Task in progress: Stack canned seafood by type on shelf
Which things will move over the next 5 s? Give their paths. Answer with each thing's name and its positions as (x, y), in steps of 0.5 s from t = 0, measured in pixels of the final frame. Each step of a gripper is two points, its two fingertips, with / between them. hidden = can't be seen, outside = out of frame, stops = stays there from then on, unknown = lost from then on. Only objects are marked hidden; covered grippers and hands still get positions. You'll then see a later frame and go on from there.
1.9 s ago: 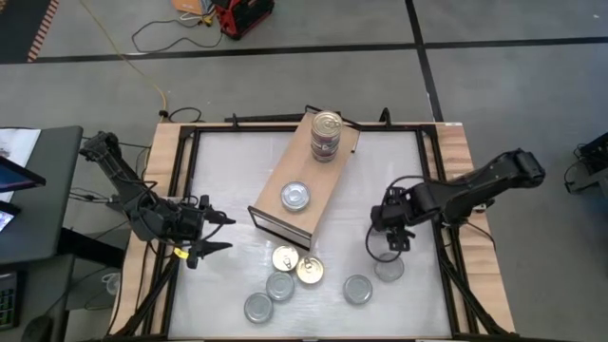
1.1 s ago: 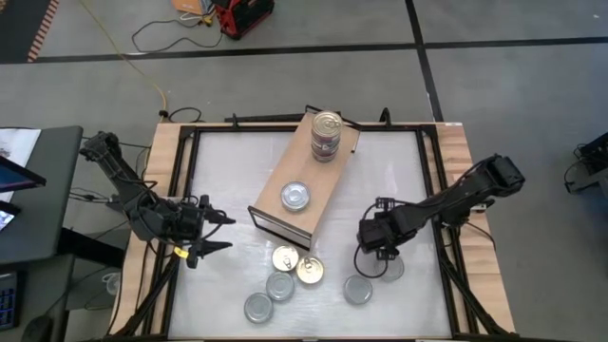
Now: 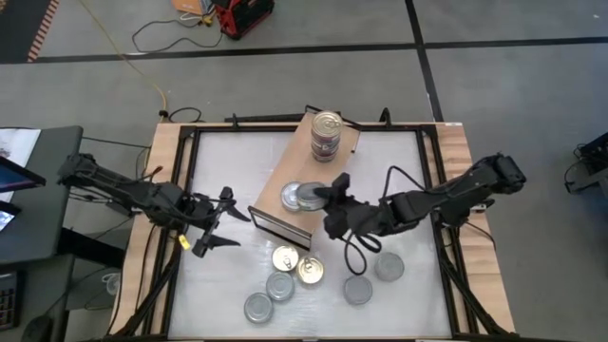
silver can: (312, 197) (297, 192) (297, 193) (296, 196) (295, 195) (295, 193) stops
silver can: (389, 267) (389, 267) (389, 267) (389, 267) (389, 267) (389, 267) (389, 267) (389, 267) (388, 267) (388, 266) (387, 245)
robot's left gripper: (250, 222)/(241, 244) (247, 210)/(240, 231) (248, 208)/(241, 228) (248, 201)/(244, 219) (248, 199)/(244, 218) (247, 198)/(242, 218) (247, 209)/(241, 230) (247, 211)/(241, 232) (248, 207)/(244, 227) stops
robot's right gripper: (316, 198)/(315, 188) (302, 194)/(298, 186) (304, 198)/(299, 189) (301, 206)/(295, 195) (296, 215)/(289, 202) (301, 210)/(296, 194) (348, 235)/(346, 216) (378, 265)/(379, 248) (388, 258)/(388, 248) (390, 252)/(390, 251) (391, 217)/(391, 215)

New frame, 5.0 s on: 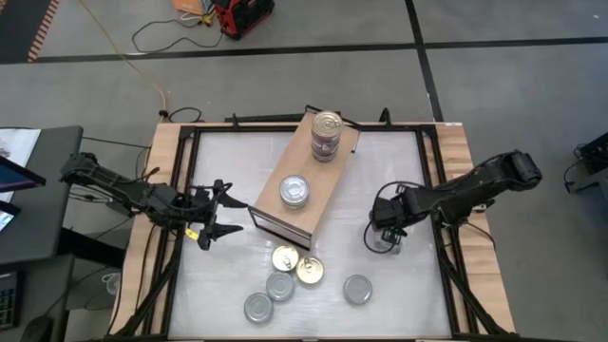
silver can: (388, 246) (375, 237) (363, 234) (358, 229) (333, 205) (307, 195) (297, 193) (296, 196) (295, 195) (293, 191) (293, 187)
robot's left gripper: (248, 207)/(244, 227) (248, 206)/(244, 227) (248, 205)/(244, 226) (248, 203)/(245, 222) (248, 194)/(247, 211) (249, 195)/(247, 210) (249, 195)/(247, 210) (249, 197)/(246, 212) (249, 196)/(246, 212) (249, 199)/(246, 215) (249, 202)/(245, 217)
robot's right gripper: (391, 218)/(392, 216) (372, 235)/(376, 218) (363, 243)/(368, 223) (361, 236)/(363, 226) (334, 209)/(336, 198) (312, 195)/(312, 185) (297, 199)/(295, 192) (298, 206)/(295, 195) (295, 204)/(291, 189) (297, 204)/(293, 188) (299, 202)/(296, 185)

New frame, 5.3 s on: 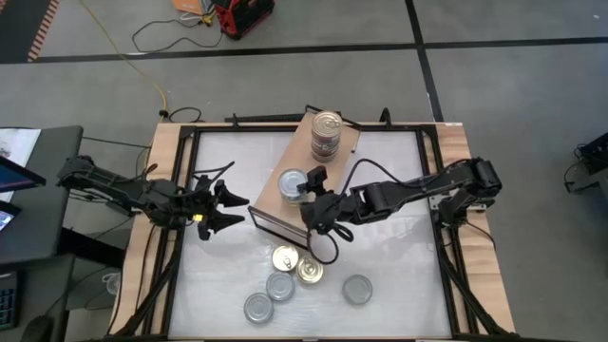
silver can: (357, 290) (357, 290) (357, 290) (357, 290) (357, 290) (361, 278) (366, 260) (366, 256) (368, 253) (371, 246) (374, 240)
robot's left gripper: (249, 202)/(245, 218) (248, 206)/(244, 224) (237, 249)/(223, 269) (240, 271)/(224, 291) (244, 264)/(230, 285) (246, 257)/(234, 279) (246, 257)/(234, 279) (247, 254)/(236, 276) (248, 251)/(238, 274) stops
robot's right gripper: (301, 201)/(298, 183) (307, 213)/(304, 194) (336, 222)/(337, 203) (358, 245)/(360, 227) (360, 280)/(361, 262) (364, 277)/(367, 260) (368, 248)/(374, 232) (369, 245)/(373, 232) (370, 245)/(372, 240) (377, 231)/(378, 229) (377, 224)/(380, 217)

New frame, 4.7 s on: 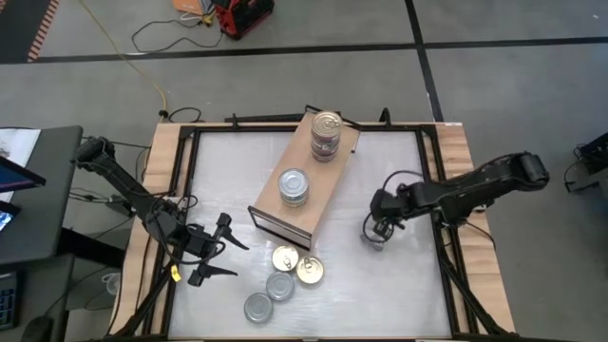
silver can: (373, 241) (374, 239) (374, 239) (375, 241) (368, 234) (346, 209) (318, 194) (299, 184) (294, 183) stops
robot's left gripper: (248, 251)/(238, 274) (249, 244)/(242, 267) (250, 243)/(242, 266) (250, 243)/(242, 266) (250, 243)/(242, 266) (253, 215)/(252, 237) (256, 206)/(247, 224) (259, 185)/(255, 201) (265, 183)/(263, 198) stops
robot's right gripper: (383, 216)/(383, 215) (373, 241)/(378, 226) (374, 250)/(382, 232) (376, 248)/(380, 238) (379, 241)/(383, 231) (350, 211)/(353, 200) (317, 188)/(318, 177) (300, 187)/(299, 178) (300, 181)/(299, 173) (300, 191)/(297, 178) (300, 191)/(297, 176)

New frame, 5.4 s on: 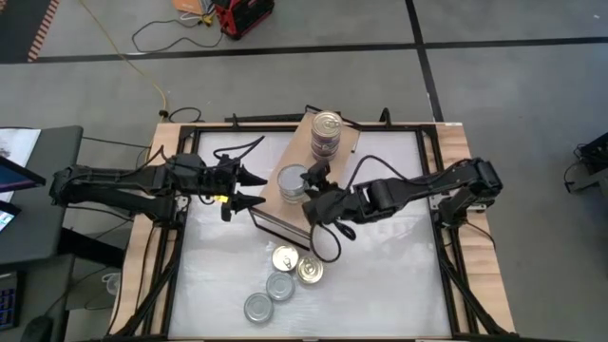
gold-lidded can with blue label: (310, 270) (310, 270) (310, 270) (310, 270) (312, 268) (321, 262) (327, 257) (327, 257) (328, 257) (333, 249) (333, 250)
robot's left gripper: (268, 183)/(266, 199) (270, 188)/(268, 205) (252, 227)/(240, 248) (252, 253)/(243, 276) (252, 259)/(243, 282) (251, 257)/(242, 281) (249, 254)/(241, 278) stops
robot's right gripper: (305, 188)/(301, 172) (311, 176)/(307, 161) (322, 224)/(323, 204) (318, 262)/(323, 246) (318, 268)/(325, 257) (329, 260)/(329, 259) (360, 227)/(364, 221) (336, 262)/(337, 236) (328, 268)/(329, 245) (336, 258)/(338, 240) (341, 251)/(346, 237)

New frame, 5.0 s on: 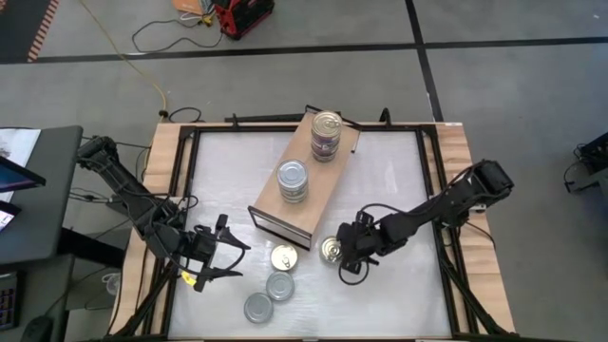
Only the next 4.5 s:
gold-lidded can with blue label: (333, 250) (337, 252) (337, 241) (334, 236) (334, 236) (334, 236) (342, 226) (361, 198) (363, 164) (352, 131)
robot's left gripper: (250, 251)/(243, 274) (250, 251)/(243, 274) (250, 251)/(242, 274) (251, 247)/(244, 271) (250, 248)/(244, 271) (249, 254)/(242, 276) (256, 246)/(248, 269) (249, 205)/(244, 230) (250, 167)/(249, 186) (258, 147)/(260, 160)
robot's right gripper: (341, 251)/(346, 237) (347, 241)/(347, 240) (362, 217)/(364, 214) (348, 247)/(350, 232) (333, 249)/(341, 228) (334, 247)/(340, 232) (344, 235)/(348, 222) (366, 211)/(370, 197) (366, 172)/(371, 158) (352, 138)/(353, 125)

